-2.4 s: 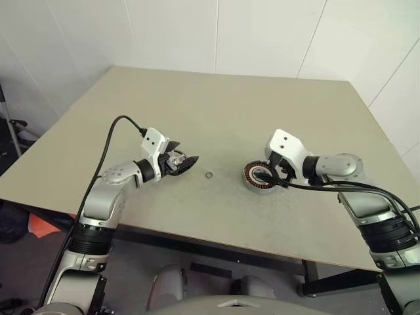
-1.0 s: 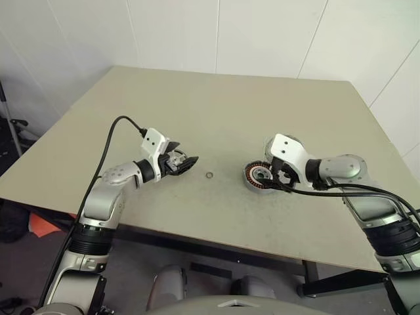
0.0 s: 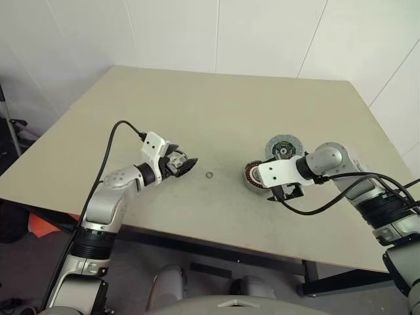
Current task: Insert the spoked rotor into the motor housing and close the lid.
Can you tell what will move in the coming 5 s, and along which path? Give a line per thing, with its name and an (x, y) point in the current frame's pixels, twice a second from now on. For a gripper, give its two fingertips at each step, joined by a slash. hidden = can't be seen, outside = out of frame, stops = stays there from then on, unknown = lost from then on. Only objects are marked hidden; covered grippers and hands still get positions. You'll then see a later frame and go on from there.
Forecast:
motor housing with copper coils: (260, 177) (260, 177) (259, 177) (250, 172) (232, 161) (230, 162) stops
round lid with circuit board: (284, 150) (284, 150) (285, 151) (275, 147) (254, 138) (250, 138) (243, 133) stops
left gripper: (198, 158)/(179, 145) (197, 159)/(178, 146) (197, 159)/(178, 146) (196, 159)/(177, 146) (196, 159)/(177, 147) (196, 160)/(176, 148) (190, 160)/(170, 148) (174, 159)/(155, 146) (161, 157)/(142, 144) (161, 159)/(143, 146) (164, 162)/(146, 150)
right gripper: (267, 199)/(260, 163) (269, 203)/(262, 164) (266, 195)/(258, 163) (257, 188)/(248, 158) (240, 177)/(231, 148) (238, 176)/(229, 147) (232, 177)/(227, 147) (213, 180)/(216, 154) (198, 185)/(208, 161) (198, 187)/(205, 165) (198, 188)/(205, 165)

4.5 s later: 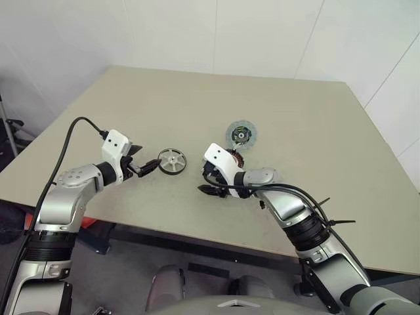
right gripper: (198, 187)/(205, 165) (198, 188)/(205, 165) (201, 188)/(206, 165) (204, 189)/(207, 166) (214, 184)/(213, 162) (212, 182)/(209, 161) (219, 184)/(209, 159) (217, 182)/(203, 165) (214, 182)/(199, 166) (211, 182)/(196, 167) (211, 180)/(199, 168)

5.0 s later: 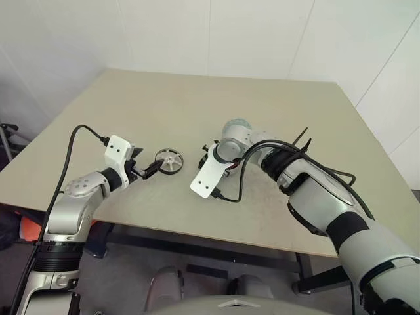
left gripper: (163, 159)/(144, 148) (163, 159)/(144, 148) (163, 165)/(143, 154) (162, 166)/(143, 155) (162, 166)/(142, 156) (163, 166)/(142, 156) (163, 169)/(142, 159) (165, 169)/(144, 159) (168, 167)/(147, 157) (174, 166)/(155, 154) (180, 165)/(161, 152)
right gripper: (211, 180)/(199, 168) (212, 180)/(199, 169) (214, 179)/(199, 171) (210, 177)/(203, 174) (206, 177)/(200, 174) (207, 177)/(193, 171) (208, 178)/(191, 173) (207, 179)/(194, 174) (204, 179)/(197, 175) (204, 174)/(200, 171) (202, 176)/(198, 172)

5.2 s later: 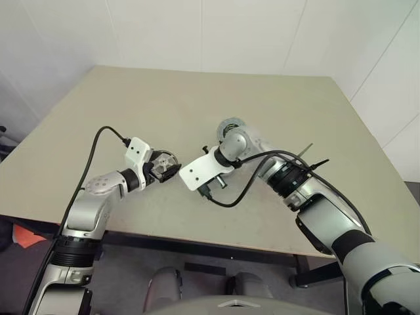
left gripper: (181, 164)/(162, 152) (171, 169)/(152, 157) (170, 167)/(151, 155) (170, 166)/(150, 154) (170, 166)/(151, 154) (171, 165)/(152, 153) (172, 165)/(153, 153) stops
right gripper: (199, 180)/(196, 176) (196, 180)/(192, 177) (198, 179)/(194, 175) (201, 177)/(197, 174) (205, 174)/(201, 171) (210, 169)/(206, 165) (216, 164)/(212, 160) (223, 163)/(219, 159) (224, 161)/(220, 157) stops

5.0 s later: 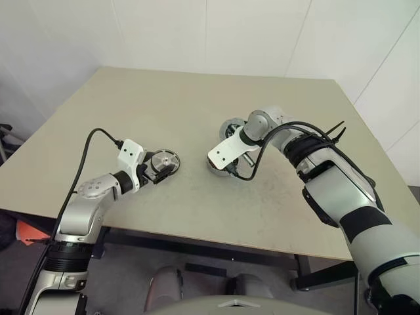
left gripper: (175, 165)/(156, 153) (175, 165)/(156, 153) (175, 165)/(156, 153) (173, 165)/(154, 153) (173, 165)/(154, 153) (174, 166)/(155, 154) (175, 165)/(156, 153) (180, 162)/(161, 149) stops
right gripper: (226, 160)/(222, 156) (226, 160)/(222, 156) (226, 161)/(221, 156) (225, 161)/(219, 156) (224, 161)/(219, 153) (222, 161)/(218, 151) (223, 162)/(221, 148) (229, 161)/(234, 145) (226, 151)/(230, 146) (224, 159)/(227, 154) (225, 155)/(228, 150)

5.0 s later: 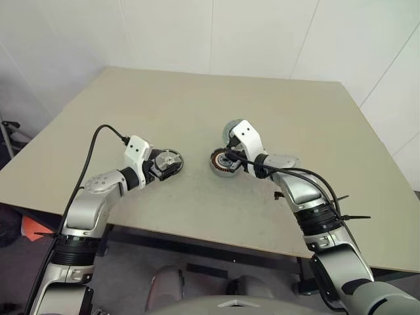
left gripper: (180, 163)/(163, 150) (180, 163)/(163, 150) (180, 163)/(163, 150) (180, 164)/(162, 151) (179, 164)/(161, 151) (179, 164)/(161, 151) (167, 159)/(148, 150) (165, 156)/(149, 151) (175, 157)/(167, 153) (180, 160)/(176, 157) (177, 160)/(174, 157)
right gripper: (225, 155)/(228, 150) (225, 156)/(229, 151) (225, 153)/(228, 149) (220, 157)/(224, 153) (224, 157)/(227, 152) (224, 157)/(228, 152) (224, 145)/(228, 140) (225, 135)/(229, 131) (226, 133)/(230, 129) (228, 131)/(232, 127) (230, 129)/(234, 125)

